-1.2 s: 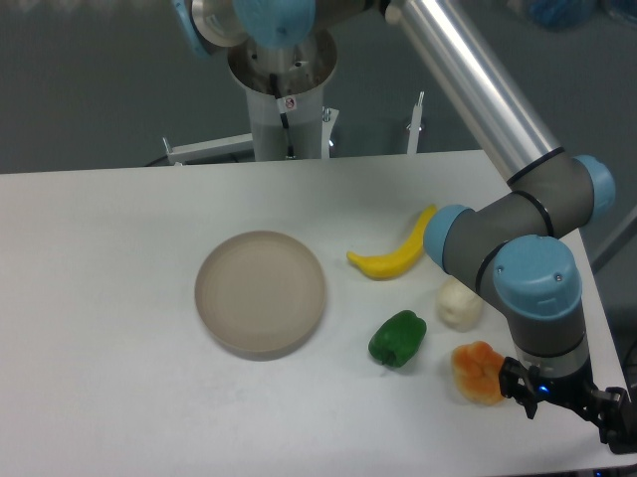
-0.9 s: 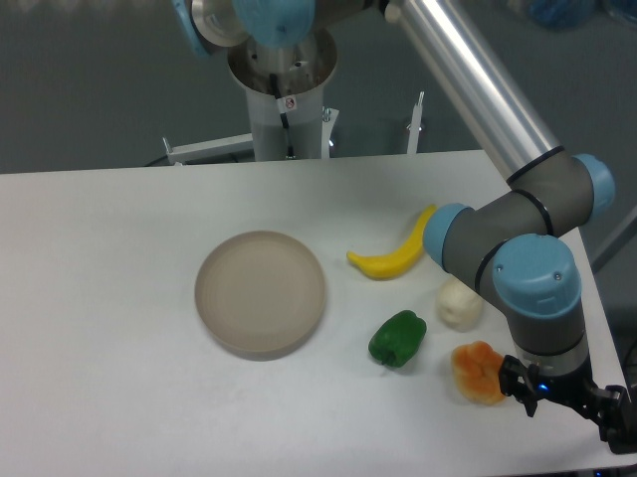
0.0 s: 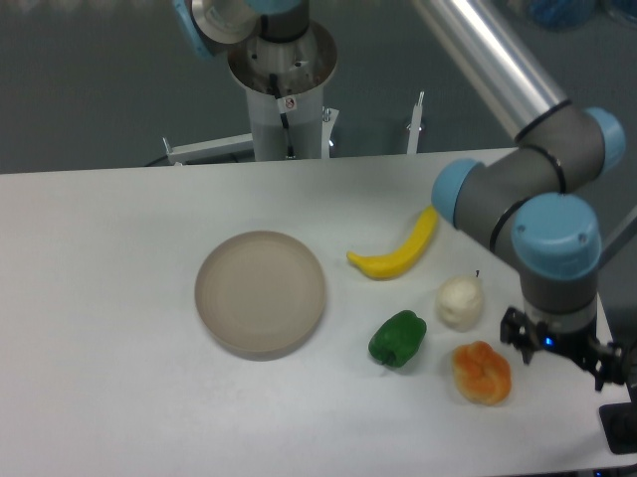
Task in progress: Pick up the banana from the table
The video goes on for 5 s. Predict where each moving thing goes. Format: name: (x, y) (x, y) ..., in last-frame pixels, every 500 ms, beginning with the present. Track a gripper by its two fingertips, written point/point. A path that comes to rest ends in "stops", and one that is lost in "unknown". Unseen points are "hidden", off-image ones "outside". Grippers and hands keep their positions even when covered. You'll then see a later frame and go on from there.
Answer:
yellow banana: (399, 251) (399, 251) (399, 251) (399, 251) (399, 251) (399, 251) (399, 252) (402, 254) (417, 254) (451, 255) (473, 292)
gripper: (603, 392)/(534, 366) (568, 288)/(507, 258) (517, 227)/(466, 200) (479, 228)/(434, 201) (453, 233)/(409, 211) (454, 238)/(410, 217) (448, 242)/(404, 220) (434, 239)/(420, 232) (448, 239)/(435, 233) (491, 233)/(475, 226) (522, 274)/(504, 267)

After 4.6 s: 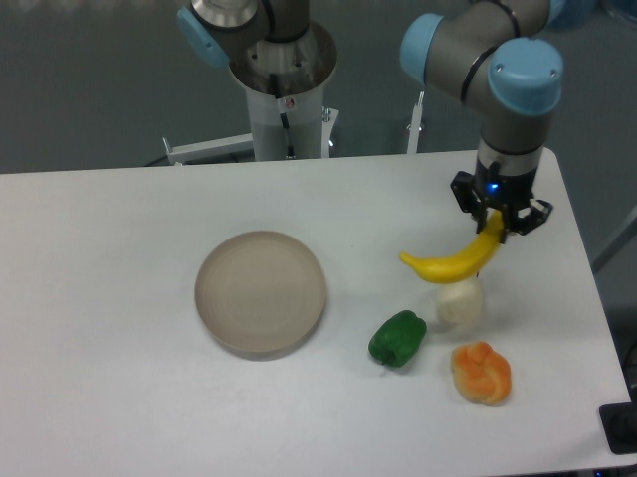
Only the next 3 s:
yellow banana: (460, 256) (477, 302) (485, 324) (487, 334) (485, 342) (482, 351) (475, 359)
gripper: (502, 235)/(485, 229) (526, 288)/(507, 281) (538, 306)/(519, 298) (536, 316)/(517, 308) (541, 320)/(521, 312) (535, 329)/(515, 322) (525, 338)/(505, 330)

